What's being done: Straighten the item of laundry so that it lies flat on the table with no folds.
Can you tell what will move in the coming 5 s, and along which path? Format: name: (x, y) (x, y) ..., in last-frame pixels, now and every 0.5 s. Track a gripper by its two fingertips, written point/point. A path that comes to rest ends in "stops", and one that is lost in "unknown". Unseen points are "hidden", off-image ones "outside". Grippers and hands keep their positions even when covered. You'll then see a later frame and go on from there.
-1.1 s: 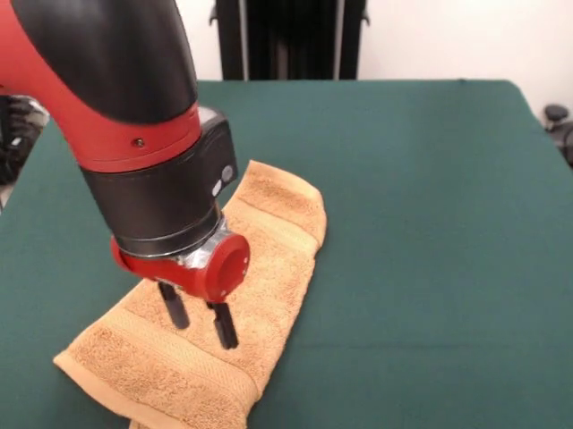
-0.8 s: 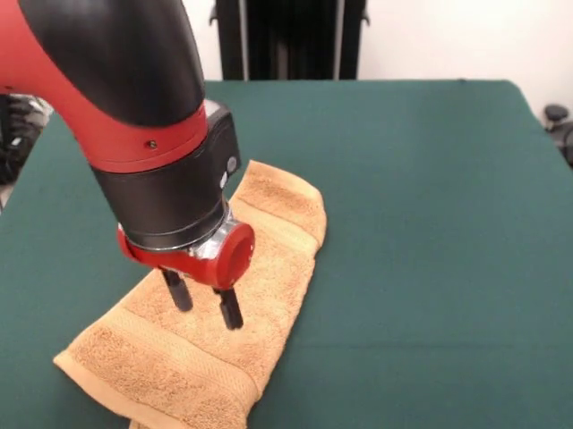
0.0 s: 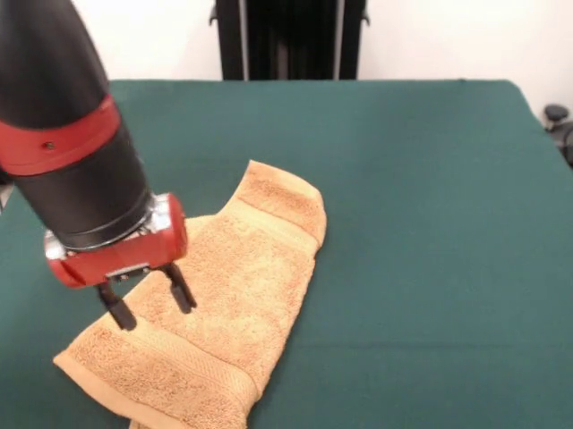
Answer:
gripper: (211, 313)/(169, 317) (184, 310)/(141, 326) (214, 314)/(171, 332) (215, 318)/(176, 334) (200, 326)/(161, 341) (184, 328)/(146, 343) (182, 328)/(144, 342) (177, 324)/(139, 339) (166, 325)/(128, 339) (157, 324)/(118, 338) (137, 325)/(98, 337)

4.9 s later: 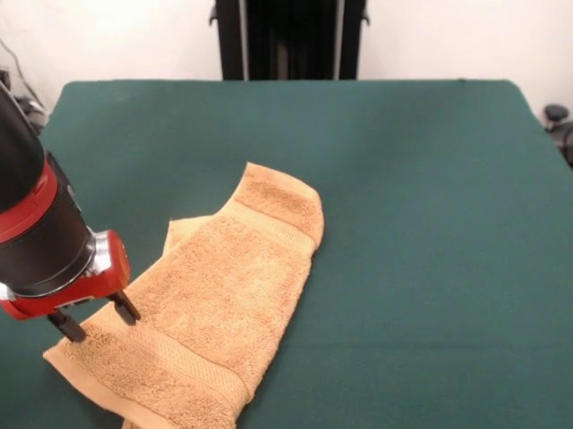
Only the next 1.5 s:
gripper: (137, 324)/(97, 336) (106, 314)/(66, 324) (96, 311)/(55, 320) (109, 322)/(68, 332)

